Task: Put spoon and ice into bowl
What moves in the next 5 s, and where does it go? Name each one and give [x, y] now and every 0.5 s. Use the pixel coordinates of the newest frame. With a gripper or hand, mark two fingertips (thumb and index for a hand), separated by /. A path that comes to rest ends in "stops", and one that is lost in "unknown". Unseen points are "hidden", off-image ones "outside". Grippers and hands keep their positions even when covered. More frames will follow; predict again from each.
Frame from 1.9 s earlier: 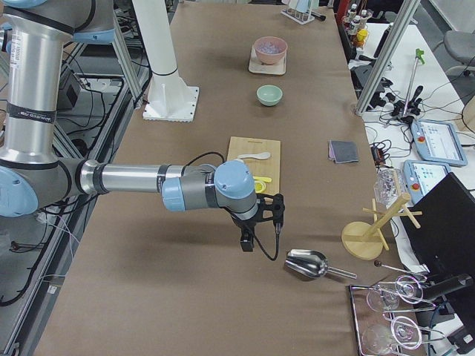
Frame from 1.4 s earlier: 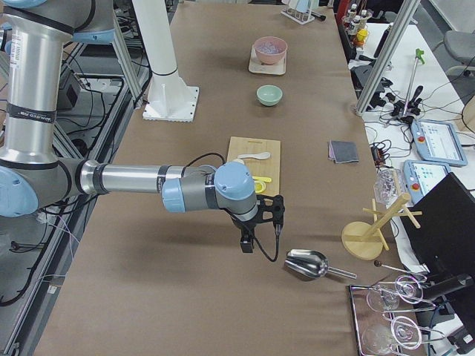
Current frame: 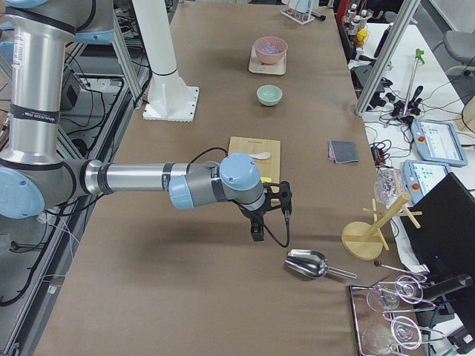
green and silver reacher tool: [413, 81] [413, 81] [413, 81] [413, 81] [413, 81] [413, 81] [413, 81] [413, 81] [422, 75] [435, 68] [456, 61]
human hand: outside outside outside outside outside outside outside [425, 120]/[419, 124] [437, 114]/[435, 118] [448, 108]/[447, 114] outside
robot's left gripper: outside outside outside/[271, 1] [276, 12]/[272, 18] [273, 26]/[267, 32] [271, 34]/[266, 40] [271, 39]/[266, 44] [270, 40]/[266, 45] [270, 41]/[266, 46] stops
robot's right gripper: [260, 208]/[261, 235] [263, 202]/[264, 228] [264, 196]/[266, 222] [268, 179]/[270, 203] [268, 166]/[270, 189] [265, 160]/[268, 182] [264, 157]/[267, 179] stops

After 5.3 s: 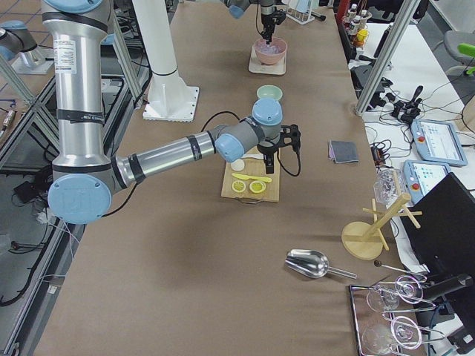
white spoon: [255, 156] [255, 156] [255, 156] [255, 156] [255, 156] [255, 156] [255, 155] [255, 155] [257, 148] [261, 137] [263, 118]
clear ice cube: [268, 45] [271, 42] [273, 48] [276, 60] [275, 69] [273, 77] [271, 81] [269, 85] [268, 90] [269, 97] hidden
robot's left gripper: [269, 43]/[267, 45] [271, 40]/[270, 42] [277, 46]/[276, 47] [278, 59]/[277, 60] [276, 71]/[275, 73] [274, 76]/[273, 78] [272, 79]/[271, 80] [269, 84]/[268, 85] [269, 83]/[267, 87] [271, 73]/[268, 78] [273, 55]/[268, 60]
robot's right gripper: [267, 150]/[269, 171] [272, 134]/[272, 153] [267, 129]/[268, 147] [258, 136]/[259, 152] [250, 144]/[251, 158] [248, 149]/[249, 161] [245, 151]/[246, 161] [245, 155]/[245, 158] [245, 154]/[245, 157] [251, 139]/[251, 142] [257, 113]/[258, 115]

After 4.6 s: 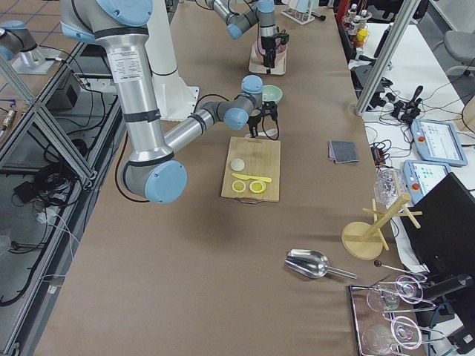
white spoon: [262, 133] [264, 113] [266, 93] [268, 91] [271, 89] [269, 92] [266, 99] stops
robot's left gripper: [272, 68]/[268, 73] [274, 49]/[269, 54] [274, 38]/[268, 43] [275, 36]/[269, 41] [277, 33]/[271, 38] [279, 31]/[273, 37] [283, 28]/[278, 33] [286, 15]/[281, 20] outside/[271, 5] outside outside
robot's right gripper: [253, 132]/[254, 135] [257, 107]/[258, 110] [259, 97]/[260, 100] [261, 95]/[263, 97] [264, 92]/[266, 94] [261, 91]/[266, 96] [260, 85]/[269, 94] [272, 102]/[279, 114] [284, 133]/[291, 149] [281, 172]/[288, 191] [269, 190]/[273, 213]

